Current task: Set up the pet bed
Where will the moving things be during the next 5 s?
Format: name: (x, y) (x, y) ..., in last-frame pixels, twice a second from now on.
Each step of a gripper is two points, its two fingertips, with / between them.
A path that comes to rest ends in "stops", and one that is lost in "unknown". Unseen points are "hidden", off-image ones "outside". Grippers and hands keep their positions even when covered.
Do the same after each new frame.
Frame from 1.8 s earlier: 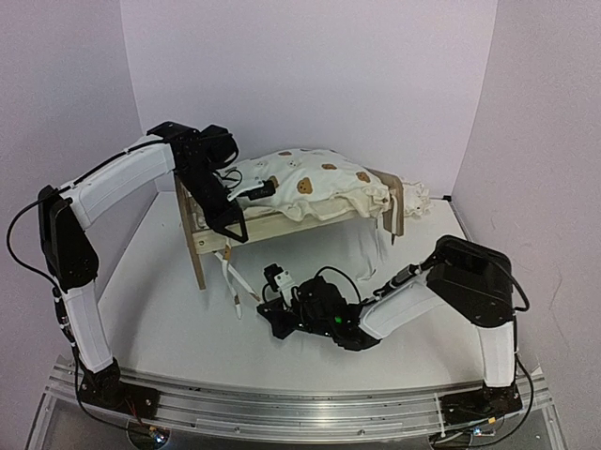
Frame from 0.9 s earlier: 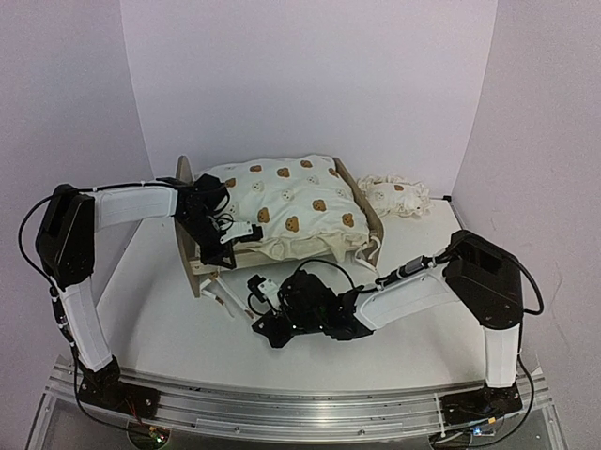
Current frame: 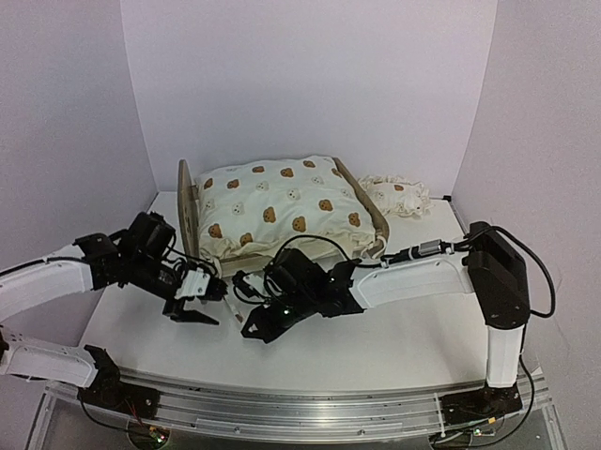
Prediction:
robot's left gripper: (224, 292)/(217, 320) (238, 298)/(234, 317) (218, 302)/(218, 302) (201, 313)/(201, 313) (205, 321)/(203, 334) (212, 272)/(221, 288) (204, 281)/(220, 288) (205, 275)/(220, 279) (198, 267)/(198, 267) (202, 271)/(202, 271) (205, 270)/(205, 270)
robot's right gripper: (245, 334)/(245, 334) (230, 330)/(230, 329) (229, 315)/(242, 308) (233, 317)/(242, 311) (254, 314)/(255, 314) (255, 292)/(255, 292) (242, 278)/(242, 278) (236, 277)/(236, 277) (234, 276)/(235, 275) (211, 257)/(211, 257) (197, 262)/(197, 262)

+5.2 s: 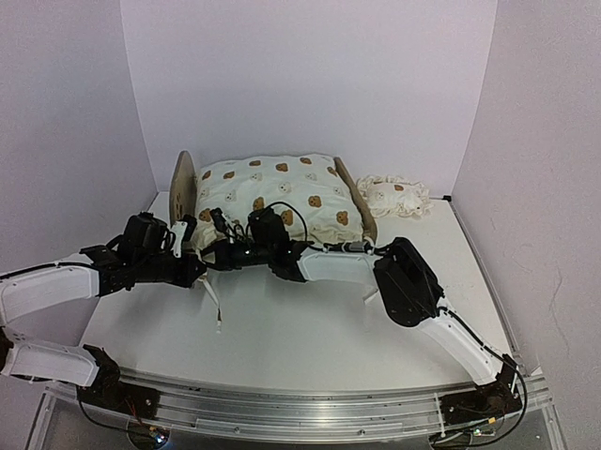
robot's left gripper: (205, 269)/(205, 269) (207, 271)/(207, 271) (206, 261)/(216, 282) (183, 269)/(182, 287) (181, 271)/(181, 281) (189, 273)/(189, 281) (190, 278)/(190, 278) (187, 272)/(187, 272) (186, 269)/(186, 269) (174, 262)/(174, 262) (142, 277)/(142, 277)
robot's right gripper: (195, 262)/(195, 262) (197, 284)/(197, 284) (194, 280)/(194, 280) (193, 280)/(193, 280) (192, 280)/(192, 280) (192, 281)/(192, 281) (195, 282)/(195, 282) (222, 307)/(233, 304) (198, 311)/(215, 299) (234, 297)/(234, 297) (252, 250)/(252, 250)

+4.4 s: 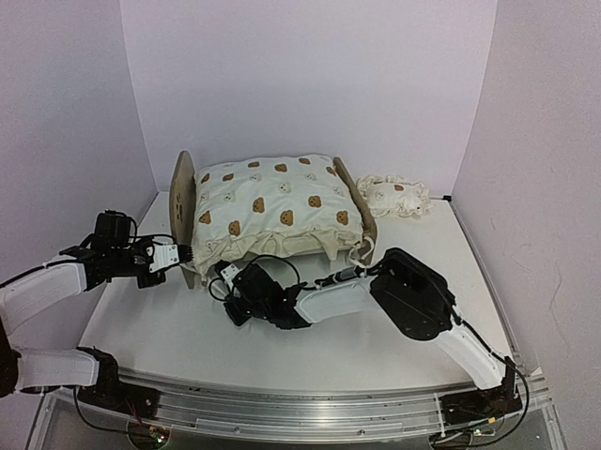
wooden pet bed frame: (271, 217) (275, 220) (278, 222) (282, 224) (283, 226) stops
bear-print mattress with ties: (277, 208) (279, 210) (282, 211) (284, 213) (286, 215) (287, 218) stops
robot's left gripper: (177, 263)/(177, 263) (143, 274)/(143, 274) (137, 297)/(137, 297) (141, 298)/(141, 298) (154, 305)/(154, 305) (153, 295)/(153, 295) (148, 273)/(148, 273) (160, 295)/(156, 321) (221, 233)/(221, 258) (265, 247)/(266, 275) (259, 258)/(259, 259)
robot's right gripper: (229, 298)/(230, 298) (252, 250)/(252, 249) (256, 253)/(257, 253) (265, 267)/(265, 266) (246, 321)/(247, 321) (257, 334)/(257, 334) (263, 325)/(264, 325) (279, 327)/(291, 321) (345, 243)/(364, 242) (349, 248)/(364, 246) (360, 244)/(361, 244)

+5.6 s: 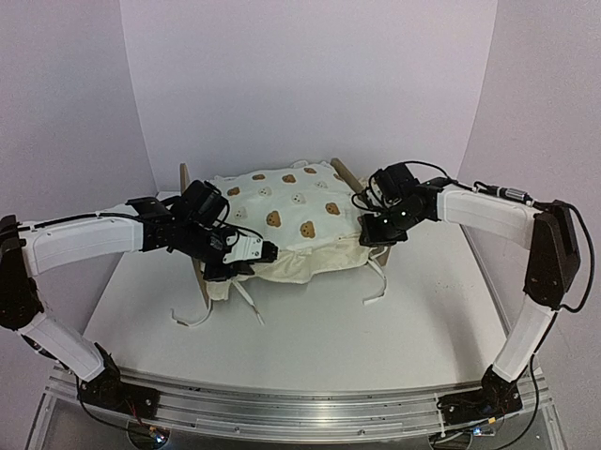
wooden pet bed frame: (285, 230) (285, 230) (285, 230) (278, 234) (254, 255) (261, 264) stops
bear-print mattress with ties: (286, 226) (286, 226) (286, 226) (280, 231) (257, 255) (262, 263) stops
small ruffled pillow: (393, 197) (393, 197) (393, 197) (391, 197) (398, 185) (408, 119) (340, 150) (273, 180) (225, 193) (209, 182) (212, 192)
robot's left gripper: (253, 268)/(252, 276) (256, 250)/(255, 274) (166, 151)/(198, 161) (175, 183)/(196, 183) (183, 180)/(185, 180) (189, 180)/(192, 180) (182, 137)/(199, 143) (208, 158)/(220, 178) (223, 191)/(223, 191) (199, 174)/(199, 174) (203, 196)/(214, 202)
robot's right gripper: (362, 242)/(368, 241) (409, 183)/(434, 193) (421, 199)/(440, 213) (413, 200)/(417, 208) (425, 188)/(426, 189) (429, 97)/(429, 97) (302, 121)/(302, 121) (243, 167)/(243, 168) (240, 168)/(240, 169) (270, 183)/(283, 194) (304, 165)/(324, 174)

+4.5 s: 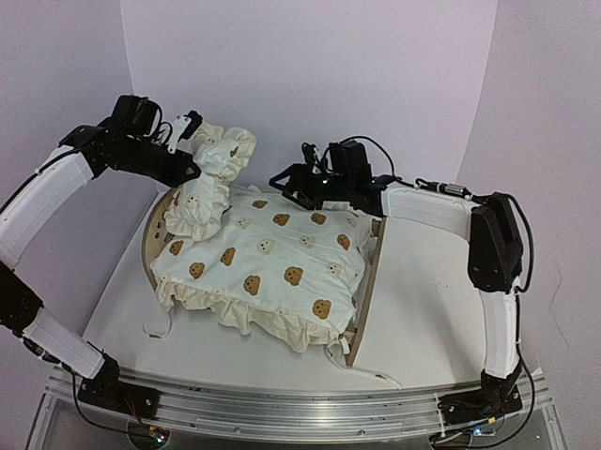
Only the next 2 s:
small ruffled pillow: (209, 182) (212, 192) (215, 203) (217, 209) (217, 209)
robot's left gripper: (199, 174)/(199, 174) (203, 196)/(214, 202) (202, 163)/(226, 178) (136, 150)/(165, 154) (104, 253)/(135, 250)
robot's right gripper: (270, 183)/(283, 194) (304, 165)/(324, 174) (369, 224)/(394, 231) (427, 211)/(451, 222) (456, 284)/(485, 292)

